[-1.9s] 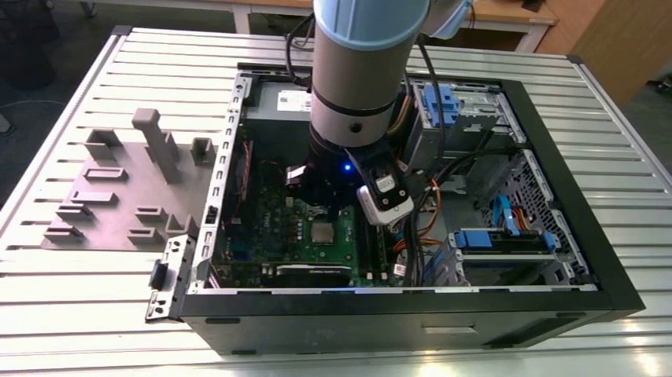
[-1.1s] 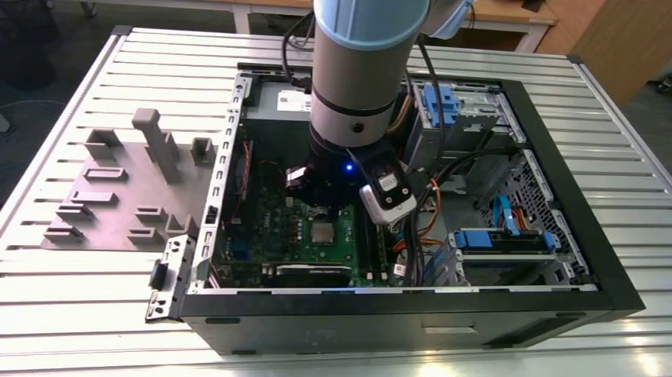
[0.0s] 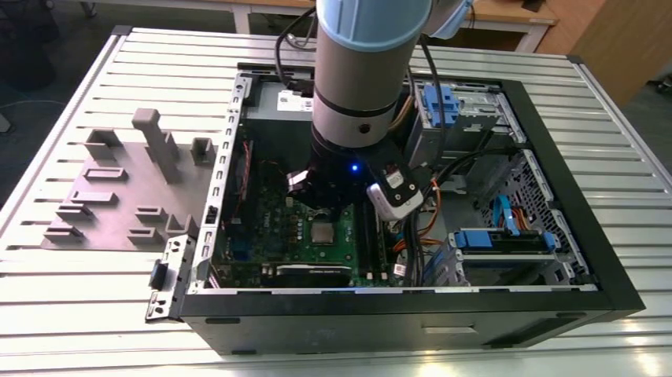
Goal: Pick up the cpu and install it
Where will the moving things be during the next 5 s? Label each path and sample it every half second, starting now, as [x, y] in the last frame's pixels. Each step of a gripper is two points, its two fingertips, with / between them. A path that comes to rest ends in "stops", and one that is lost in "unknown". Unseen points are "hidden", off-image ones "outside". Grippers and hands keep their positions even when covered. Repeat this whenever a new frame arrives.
gripper: [339, 219]/[338, 219] [340, 219]/[340, 219] [340, 220]/[339, 220] [340, 220]/[340, 220] [343, 215]/[343, 215] [347, 210]/[346, 210] [347, 209]/[347, 209] [347, 209]/[347, 209] [347, 209]/[347, 210] [347, 210]/[346, 210] [347, 203]/[347, 203]

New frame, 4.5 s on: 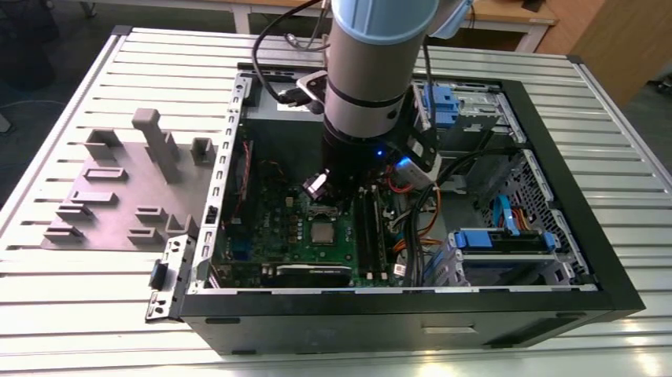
gripper: [347, 210]/[346, 210] [347, 203]/[347, 203] [354, 202]/[354, 202] [358, 199]/[357, 199] [359, 195]/[359, 196] [359, 192]/[358, 192] stops

